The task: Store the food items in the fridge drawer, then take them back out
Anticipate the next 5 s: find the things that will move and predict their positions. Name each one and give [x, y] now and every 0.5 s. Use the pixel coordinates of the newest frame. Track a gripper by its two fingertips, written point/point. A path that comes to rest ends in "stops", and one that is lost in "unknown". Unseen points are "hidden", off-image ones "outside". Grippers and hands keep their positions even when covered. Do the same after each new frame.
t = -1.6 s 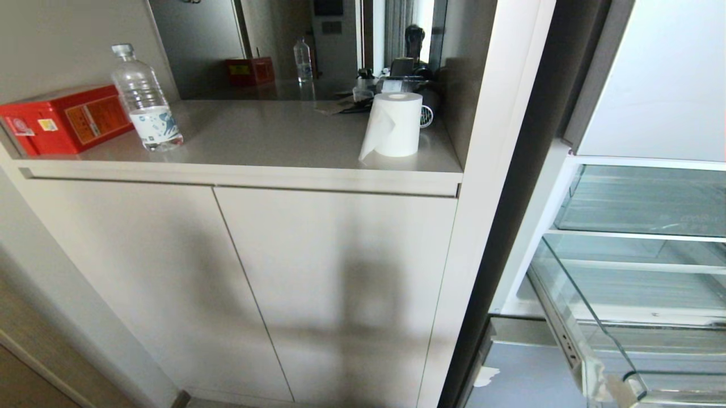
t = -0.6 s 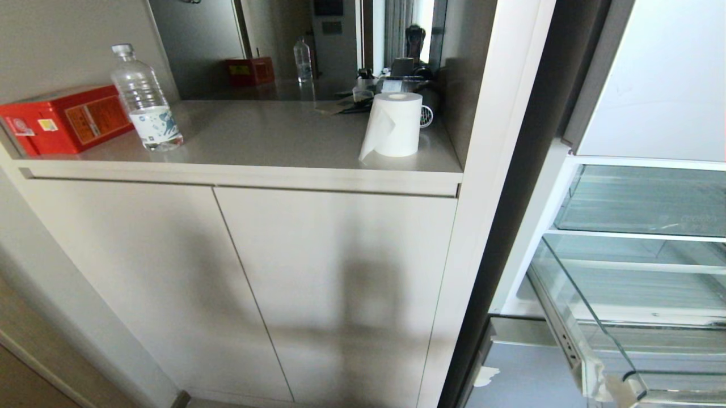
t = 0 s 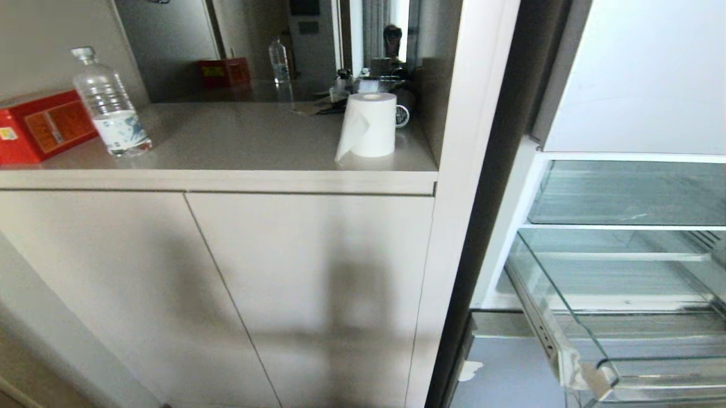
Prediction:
clear plastic fridge drawer: [644, 315] [539, 293] [434, 271] [382, 263] [365, 264] [348, 265] stops

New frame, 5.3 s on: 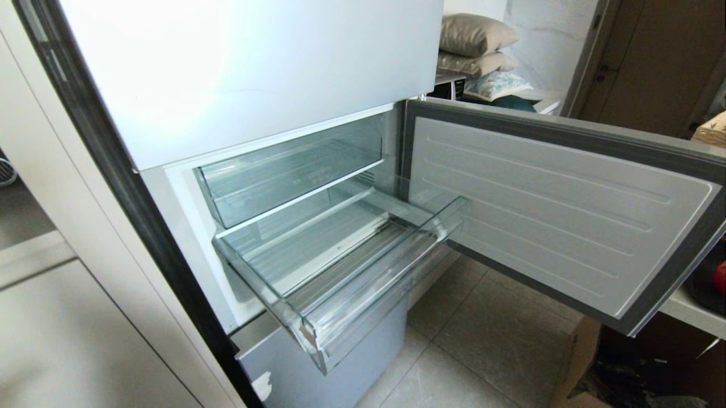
clear plastic fridge drawer: [343, 265] [343, 265] [343, 265] [343, 265] [343, 265] [343, 265] [343, 265] [344, 265] [369, 264] [453, 274] [559, 288]

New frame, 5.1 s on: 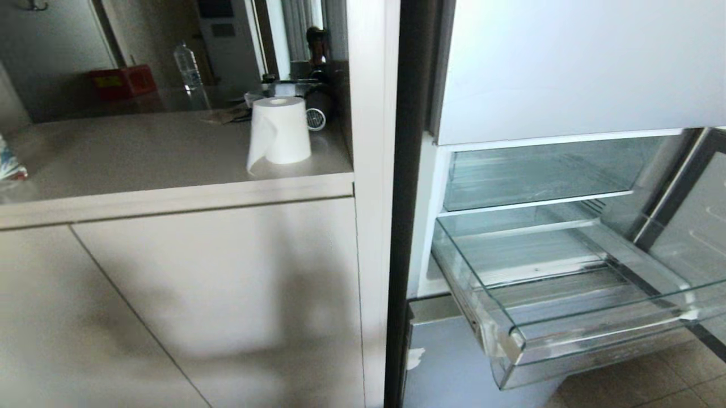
orange-red toy strawberry: hidden [724, 399] [710, 307] [637, 282] [564, 257] [540, 272] [542, 273] [542, 273] [508, 266] [465, 256] [404, 249]
clear plastic fridge drawer: [573, 290] [590, 296] [590, 296] [590, 296] [590, 296] [590, 296] [590, 296] [590, 296] [551, 286] [501, 275] [430, 265]
right gripper: outside outside [679, 307]/[706, 288] [609, 280]/[632, 266] [538, 253]/[559, 244] [559, 242]/[588, 225] [704, 272]/[725, 256] outside outside outside outside

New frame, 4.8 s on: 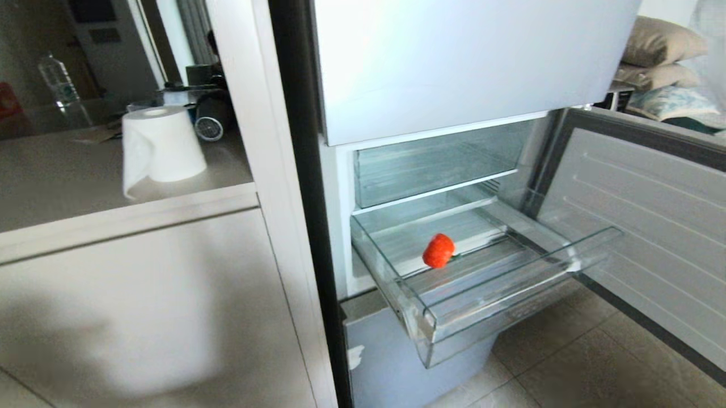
orange-red toy strawberry: [439, 250] [363, 249] [334, 252] [322, 253] stops
clear plastic fridge drawer: [472, 267] [383, 262] [353, 264] [340, 265] stops

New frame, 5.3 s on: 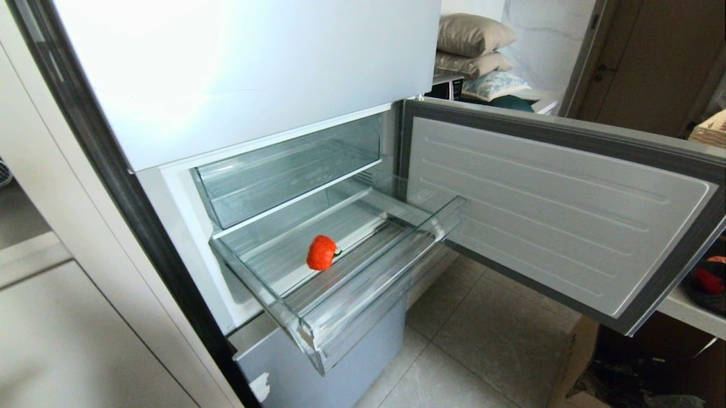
orange-red toy strawberry: [322, 253] [322, 253] [322, 253] [322, 253] [322, 253] [322, 253] [322, 253] [332, 252] [364, 250] [395, 248] [457, 256]
clear plastic fridge drawer: [340, 265] [340, 265] [340, 265] [340, 265] [340, 265] [340, 265] [340, 265] [352, 265] [386, 264] [421, 263] [493, 274]
right gripper: [698, 263]/[725, 258] [698, 263]/[725, 258] [700, 261]/[725, 257] [704, 264]/[725, 260] [712, 270]/[725, 265] outside outside outside outside outside outside

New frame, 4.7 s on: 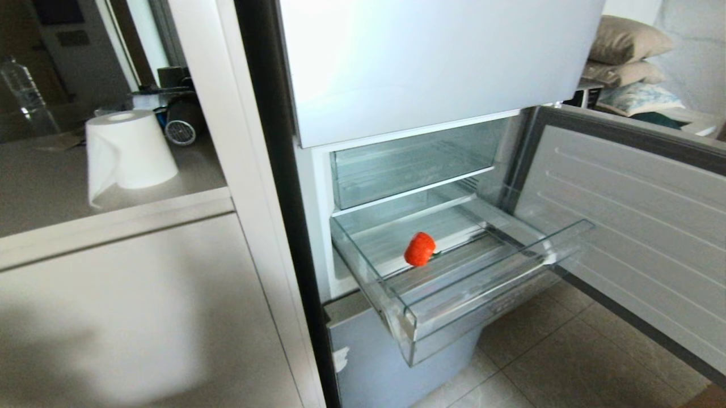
orange-red toy strawberry: [421, 249] [475, 259] [522, 267] [522, 267] [522, 267] [522, 267] [522, 267] [522, 267] [521, 267] [506, 253] [479, 223]
round red fruit: hidden hidden hidden [702, 302] [629, 266] [584, 270] [571, 278] [567, 279] [565, 278] [551, 263] [520, 231]
clear plastic fridge drawer: [450, 265] [515, 279] [571, 290] [571, 290] [571, 290] [571, 290] [571, 290] [571, 290] [565, 288] [544, 267] [520, 234]
right gripper: outside outside outside [666, 289]/[702, 273] [591, 252]/[622, 239] [555, 246]/[586, 231] [610, 249]/[644, 237] [668, 300]/[695, 293] [655, 361]/[665, 358] [580, 298]/[585, 295] [531, 250]/[535, 247]

